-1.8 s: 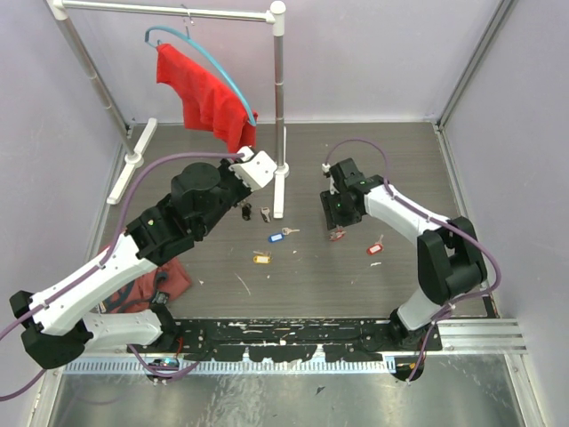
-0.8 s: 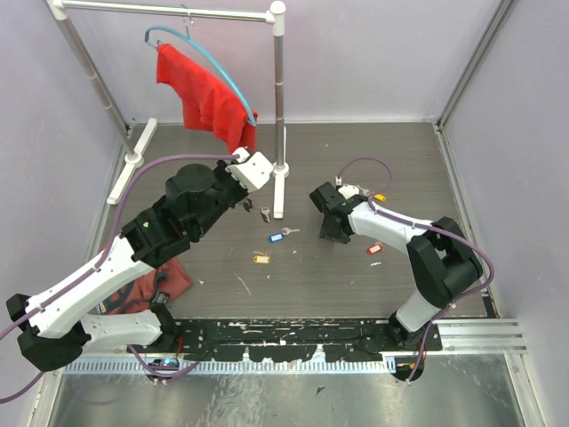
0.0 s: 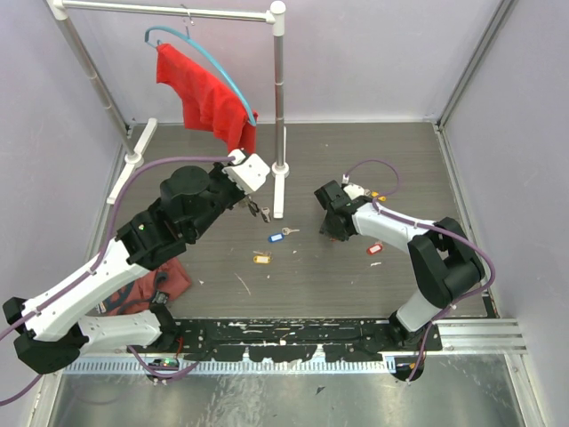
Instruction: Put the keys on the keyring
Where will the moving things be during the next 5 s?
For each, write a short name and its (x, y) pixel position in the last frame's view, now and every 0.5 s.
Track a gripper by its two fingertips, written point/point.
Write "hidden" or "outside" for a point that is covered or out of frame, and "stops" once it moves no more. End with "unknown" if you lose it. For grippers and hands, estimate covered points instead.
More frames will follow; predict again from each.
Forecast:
large metal keyring with keys: (247, 195) (244, 194) (242, 194) (245, 195) (253, 197) (263, 192) (272, 188) (278, 194) (282, 196) (287, 194) (291, 192)
key with red tag: (335, 236) hidden hidden (322, 222) (321, 203) (315, 202) (309, 203) (306, 195) (305, 189) (306, 184) hidden
robot's left gripper: (243, 165)/(243, 165) (243, 166)/(243, 166) (244, 166)/(244, 166) (244, 166)/(244, 166) (253, 168)/(253, 168) (266, 160)/(266, 160) (277, 164)/(277, 164) (283, 169)/(283, 169) (293, 173)/(293, 173) stops
robot's right gripper: (328, 234)/(334, 236) (330, 236)/(336, 239) (333, 238)/(334, 238) (331, 218)/(331, 218) (321, 194)/(321, 194) (327, 190)/(327, 190) (309, 196)/(309, 196) (306, 192)/(306, 192) (306, 182)/(306, 182) (306, 177)/(306, 177) (304, 177)/(304, 177)

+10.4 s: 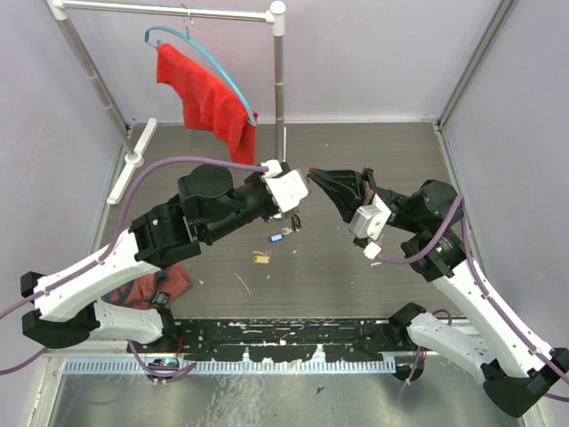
large metal keyring with keys: (293, 197) (295, 204) (297, 210) (294, 211) (271, 202) (248, 193) (232, 188) (231, 189) (240, 193) (238, 193) (243, 194)
key with red tag: (311, 171) (311, 182) (308, 204) (300, 265) hidden hidden hidden hidden hidden hidden (294, 236)
robot's left gripper: (300, 176)/(300, 176) (300, 186)/(300, 186) (304, 196)/(304, 196) (302, 195)/(302, 195) (263, 175)/(263, 175) (245, 169)/(245, 169) (238, 169)/(238, 169) (237, 169)/(237, 169) (237, 170)/(237, 170) (238, 171)/(238, 171) (248, 176)/(248, 176)
robot's right gripper: (311, 171)/(311, 171) (312, 176)/(312, 176) (311, 186)/(312, 183) (315, 182)/(315, 181) (333, 184)/(342, 178) (306, 264)/(319, 259) (285, 282)/(297, 275) (291, 283)/(299, 278) (295, 279)/(297, 278) (293, 262)/(293, 262) (296, 232)/(296, 232)

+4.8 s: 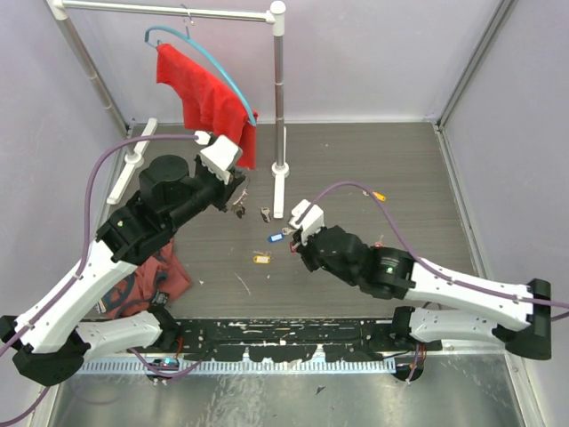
large metal keyring with keys: (237, 192) (254, 200) (264, 205) (265, 204) (265, 204) (266, 206) (268, 207) (270, 207) (272, 206) (275, 208) (275, 212)
key with red tag: (294, 246) (285, 225) (274, 219) (279, 211) (282, 205) (283, 203) (284, 202) (288, 199) (292, 196) stops
robot's left gripper: (243, 175)/(243, 175) (260, 182)/(260, 182) (269, 188)/(269, 188) (271, 185)/(271, 185) (273, 187)/(273, 187) (278, 191)/(278, 191) (279, 191)/(279, 191) (281, 190)/(281, 190) (281, 191)/(281, 191) (283, 193)/(283, 193) (283, 196)/(283, 196)
robot's right gripper: (295, 243)/(295, 243) (291, 220)/(291, 220) (275, 212)/(275, 212) (282, 206)/(282, 206) (285, 198)/(285, 198) (285, 197)/(285, 197) (288, 194)/(288, 194) (292, 191)/(292, 191) stops

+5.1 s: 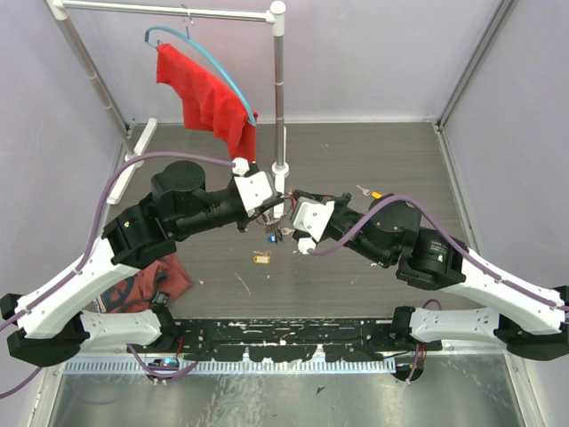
large metal keyring with keys: (275, 213) (273, 221) (275, 223) (276, 225) (278, 227) (277, 221) (275, 216) (280, 214) (293, 212) (303, 210) (306, 208)
key with red tag: (293, 198) (292, 203) (291, 206) (290, 210) (289, 213) hidden hidden hidden hidden (309, 201) (309, 199)
robot's left gripper: (283, 197)/(283, 197) (284, 205)/(284, 205) (287, 213)/(287, 213) (289, 215)/(289, 215) (288, 215)/(288, 215) (281, 199)/(281, 199) (273, 195)/(273, 195) (286, 199)/(286, 199) (301, 195)/(301, 195) (313, 198)/(313, 198) (314, 198)/(314, 198)
robot's right gripper: (296, 191)/(296, 191) (296, 195)/(296, 195) (297, 200)/(297, 200) (292, 206)/(293, 203) (301, 203)/(304, 194) (310, 198)/(322, 185) (335, 172)/(349, 173) (317, 181)/(325, 179) (315, 190)/(321, 189) (316, 194)/(319, 193) (316, 195)/(318, 194)

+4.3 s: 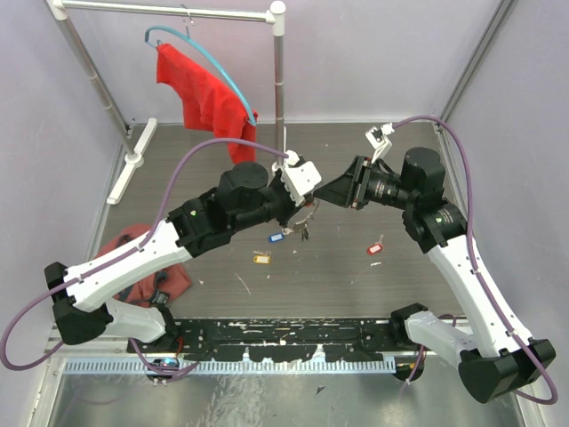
large metal keyring with keys: (302, 211) (305, 209) (308, 207) (310, 205) (310, 203) (312, 203) (309, 203) (306, 203) (309, 211) (317, 217) (323, 206)
key with red tag: (309, 202) (309, 200) (309, 198) (309, 196) (312, 191) (313, 192) (314, 201) (315, 213) (321, 225) (330, 230) (335, 221)
robot's left gripper: (312, 197)/(312, 197) (314, 198)/(314, 198) (313, 198)/(314, 199) (295, 185)/(308, 205) (290, 198)/(305, 216) (306, 206)/(306, 206) (298, 207)/(298, 207) (295, 206)/(295, 206) (301, 210)/(301, 210) (310, 219)/(310, 219) (313, 205)/(319, 226)
robot's right gripper: (315, 193)/(320, 193) (317, 194)/(318, 194) (317, 195)/(317, 195) (323, 187)/(323, 187) (324, 182)/(324, 182) (327, 183)/(327, 183) (340, 183)/(349, 184) (335, 195)/(346, 189) (332, 203)/(342, 189) (326, 207)/(332, 191) (331, 204)/(331, 203)

